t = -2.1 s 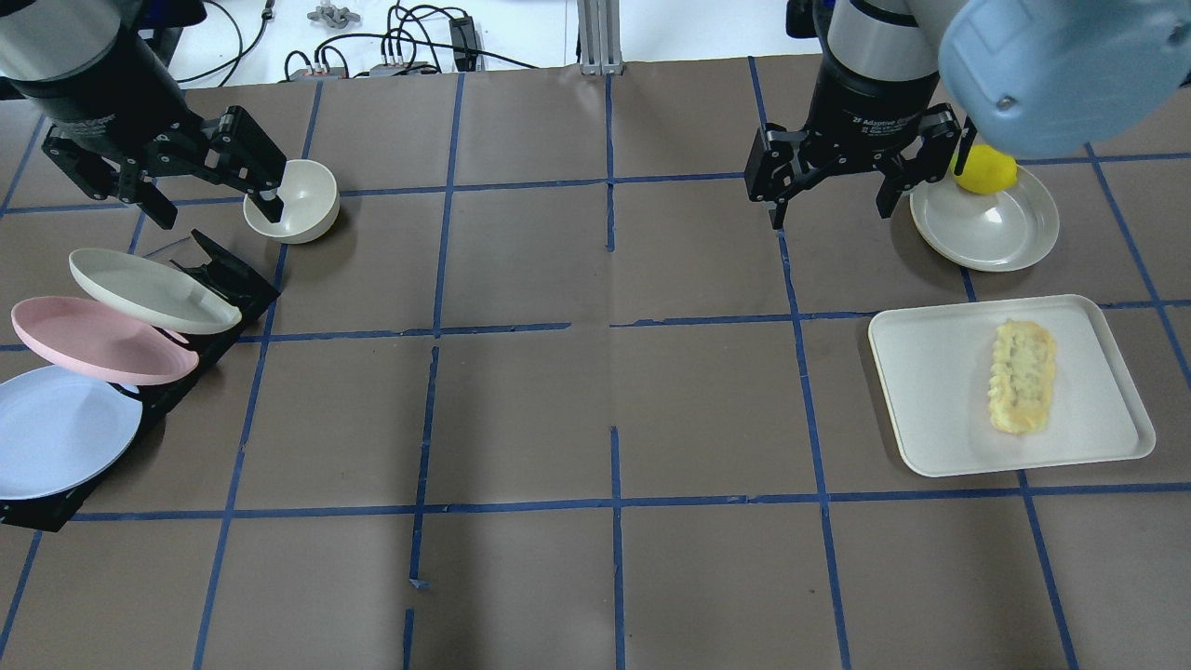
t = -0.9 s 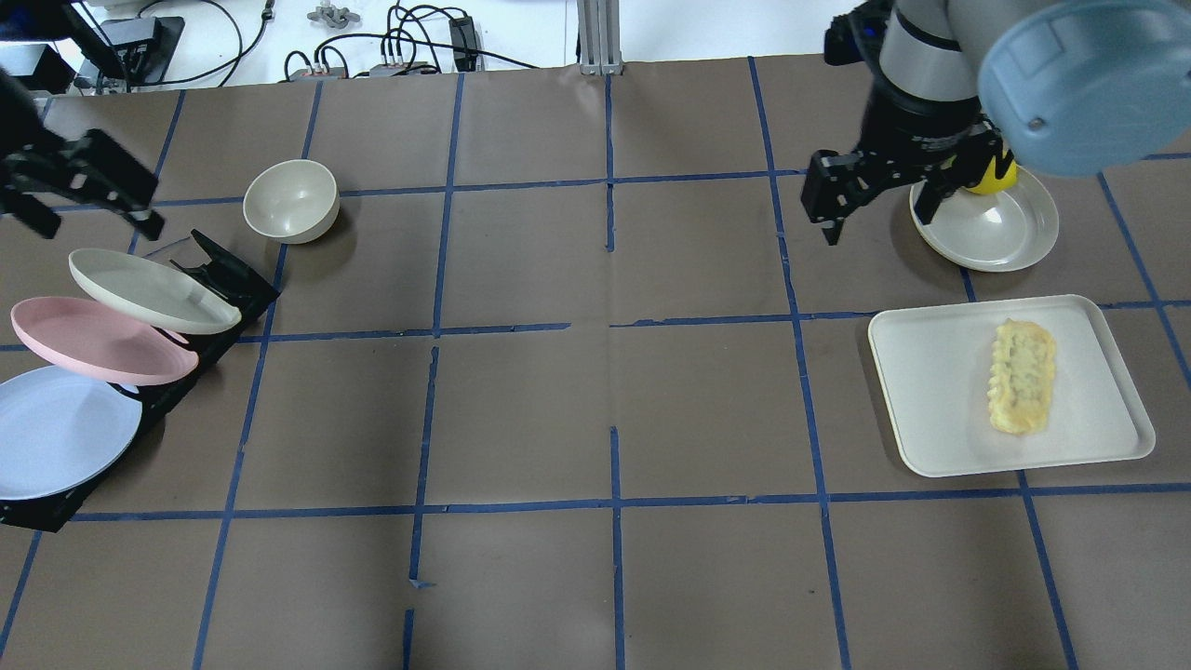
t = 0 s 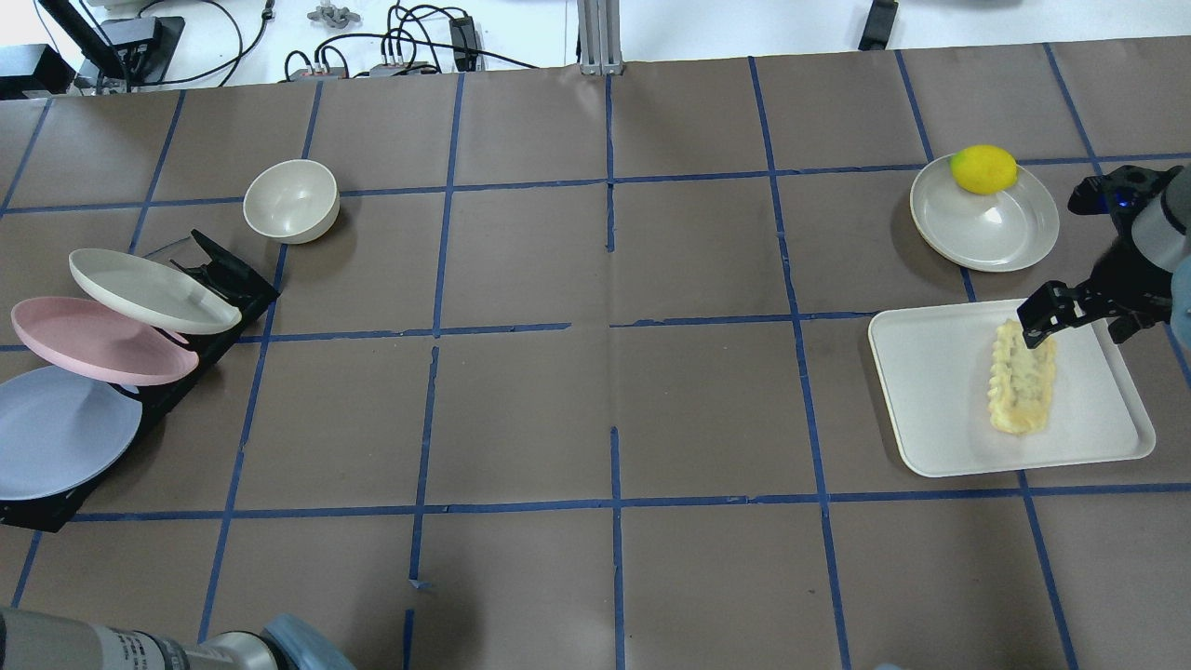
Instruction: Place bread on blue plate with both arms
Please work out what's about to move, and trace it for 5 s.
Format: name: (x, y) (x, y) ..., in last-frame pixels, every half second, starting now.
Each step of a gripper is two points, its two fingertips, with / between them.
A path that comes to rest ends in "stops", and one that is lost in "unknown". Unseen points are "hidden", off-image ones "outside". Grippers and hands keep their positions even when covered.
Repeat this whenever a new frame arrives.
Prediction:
yellow bread: (1022, 376) (1022, 376) (1021, 375) (1019, 375) (1018, 374) (1007, 368) (991, 350) (891, 315) (830, 297) (817, 294) (819, 296)
blue plate: (52, 432) (52, 432) (52, 432) (52, 433) (52, 434) (36, 427) (18, 423) (22, 401) (171, 329) (338, 302) (504, 296)
robot's left gripper: outside outside outside outside outside outside outside outside (61, 318)/(65, 317) (287, 290)/(291, 289) (429, 297)/(433, 296)
robot's right gripper: (1030, 338)/(1110, 335) (1001, 370)/(1080, 369) (982, 372)/(1057, 374) (982, 373)/(1052, 371) (1007, 373)/(1024, 373) (1009, 368)/(1017, 368) (986, 337)/(994, 337) (898, 295)/(908, 295) (814, 269)/(825, 269) stops

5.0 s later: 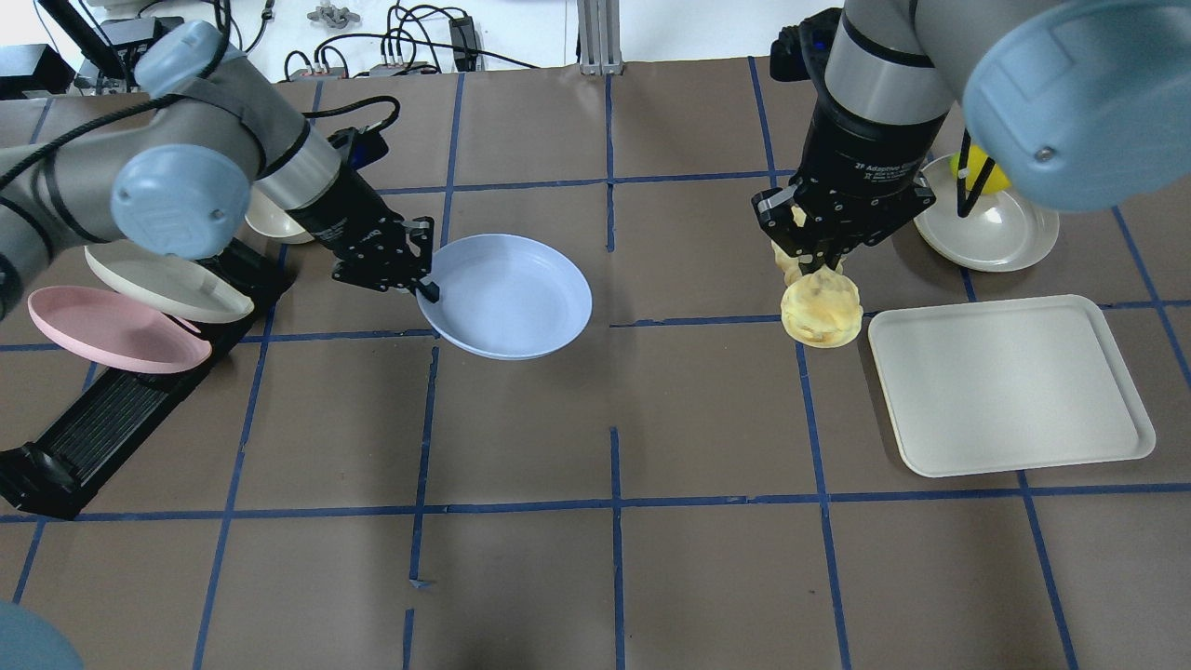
yellow bread: (819, 296) (760, 293) (700, 291) (644, 289) (604, 288) (582, 286) (569, 289) (558, 290) stops
blue plate: (504, 296) (532, 298) (559, 300) (583, 301) stops
robot's left gripper: (429, 297)/(433, 296) (513, 294)/(516, 292) (495, 286)/(520, 274) (334, 263)/(402, 239) (247, 231)/(338, 220) (241, 211)/(340, 210) stops
robot's right gripper: (808, 272)/(818, 271) (783, 264)/(793, 264) (708, 256)/(716, 255) (639, 264)/(647, 263) (607, 264)/(614, 263) (580, 265)/(589, 263) (553, 251)/(604, 244) (580, 225)/(649, 210) (723, 198)/(804, 178) (828, 218)/(920, 198) (822, 234)/(912, 214)

